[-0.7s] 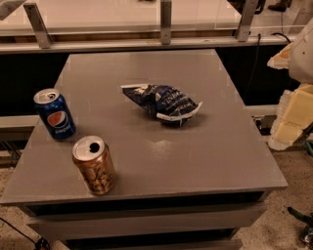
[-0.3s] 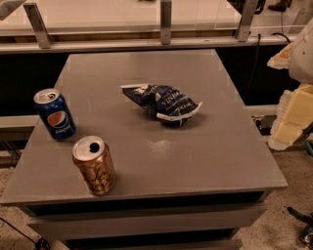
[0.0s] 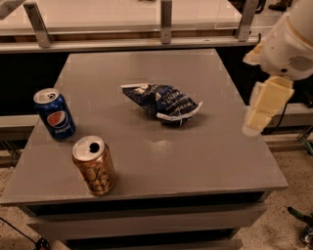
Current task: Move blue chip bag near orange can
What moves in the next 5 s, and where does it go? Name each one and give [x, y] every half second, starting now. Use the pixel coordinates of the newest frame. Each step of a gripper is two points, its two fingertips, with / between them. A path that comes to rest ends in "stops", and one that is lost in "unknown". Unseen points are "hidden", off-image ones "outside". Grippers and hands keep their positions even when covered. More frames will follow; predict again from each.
blue chip bag: [163, 104] [163, 104] [163, 104] [163, 104] [165, 105] [168, 107] [172, 108] [151, 111] [137, 117] [130, 121] [130, 126]
robot gripper: [250, 132]/[246, 60] [208, 115]/[204, 56] [178, 107]/[174, 56] [167, 109]/[164, 78] [166, 109]/[164, 89] [170, 109]/[168, 93] [174, 109]/[172, 97] [155, 111]/[153, 99] [143, 117]/[140, 103] [136, 121]/[133, 106] [135, 125]/[130, 106]

